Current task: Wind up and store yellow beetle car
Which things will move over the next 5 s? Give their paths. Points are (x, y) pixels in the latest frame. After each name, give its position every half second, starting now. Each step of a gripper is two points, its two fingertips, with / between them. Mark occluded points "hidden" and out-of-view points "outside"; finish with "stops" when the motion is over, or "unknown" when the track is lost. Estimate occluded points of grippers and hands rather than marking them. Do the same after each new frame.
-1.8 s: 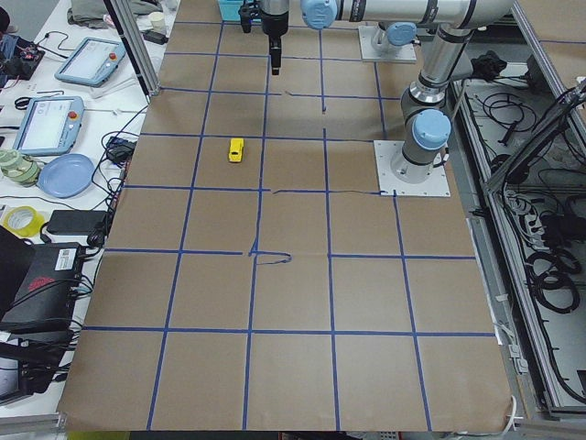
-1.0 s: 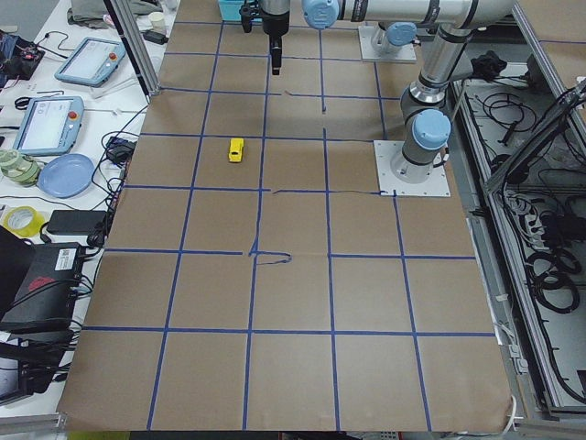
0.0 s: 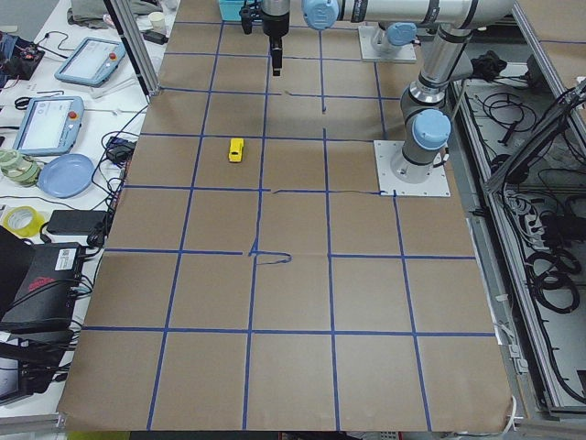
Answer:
robot's left gripper: (277, 76)/(275, 58) (276, 78)/(274, 60) (276, 80)/(273, 62) (275, 83)/(272, 64) (276, 86)/(270, 68) (265, 98)/(256, 80) (262, 112)/(242, 99) (256, 128)/(233, 121) (250, 139)/(227, 133) (248, 145)/(226, 141) (248, 150)/(226, 145)

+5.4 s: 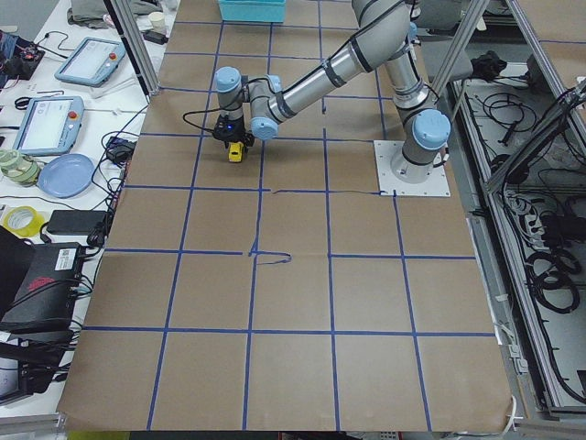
yellow toy beetle car: (236, 149) (234, 144) (233, 138) (238, 125) (239, 124) (238, 130) (236, 138) (234, 147) (232, 156) (231, 164) (231, 169)
robot's left gripper: (248, 151)/(227, 147) (242, 150)/(231, 148) (240, 137)/(228, 135) (243, 122)/(232, 122) (244, 120)/(233, 120) (244, 128)/(233, 127) (242, 138)/(232, 137) (240, 147)/(229, 147) (240, 158)/(228, 157) (238, 170)/(227, 168) (239, 175)/(221, 172)

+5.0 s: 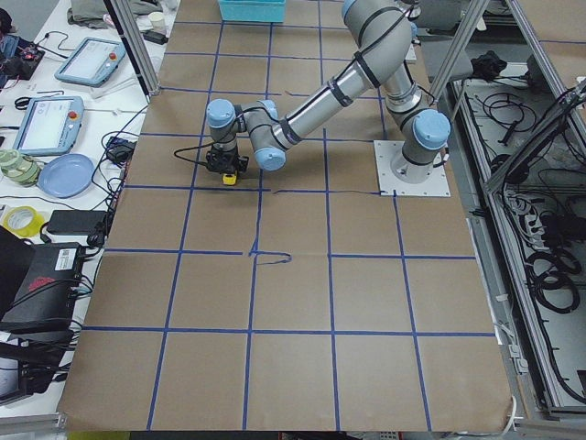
yellow toy beetle car: (230, 172) (240, 133) hidden hidden hidden hidden (260, 32) stops
robot's left gripper: (239, 175)/(221, 172) (238, 166)/(214, 161) (236, 149)/(213, 139) (234, 133)/(214, 118) (237, 107)/(226, 87) (243, 77)/(241, 57) (254, 72)/(255, 53) (272, 75)/(273, 55) (275, 76)/(277, 57) stops
robot's right gripper: outside outside outside outside outside outside outside (250, 12)/(267, 4) (250, 20)/(267, 14) (253, 25)/(271, 20) (252, 28)/(269, 25)

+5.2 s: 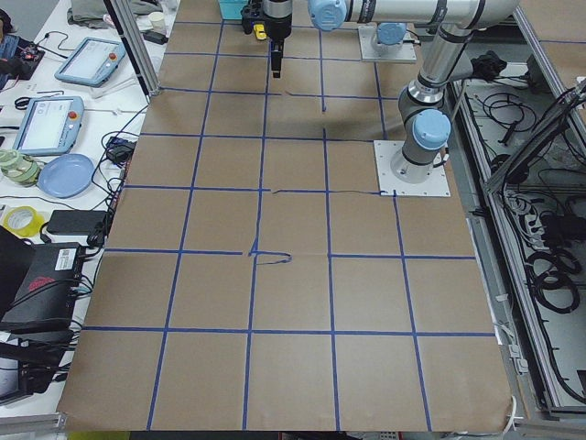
robot's right gripper: (252, 29)/(270, 26) (253, 32)/(270, 29) (255, 33)/(267, 31) (256, 33)/(265, 31) (252, 23)/(260, 21) (247, 6)/(255, 3) outside outside outside (253, 4)/outside outside

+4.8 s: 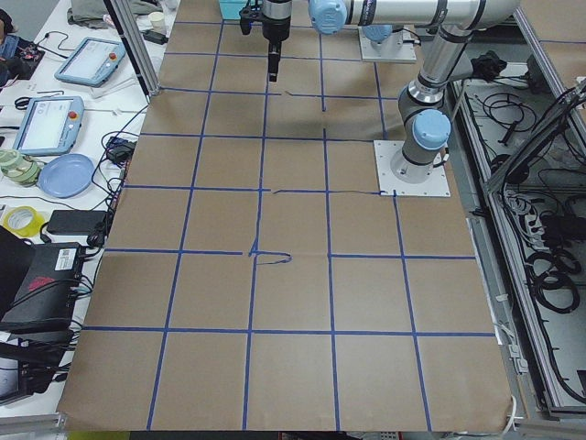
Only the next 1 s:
robot's right gripper: (252, 4)/outside outside outside

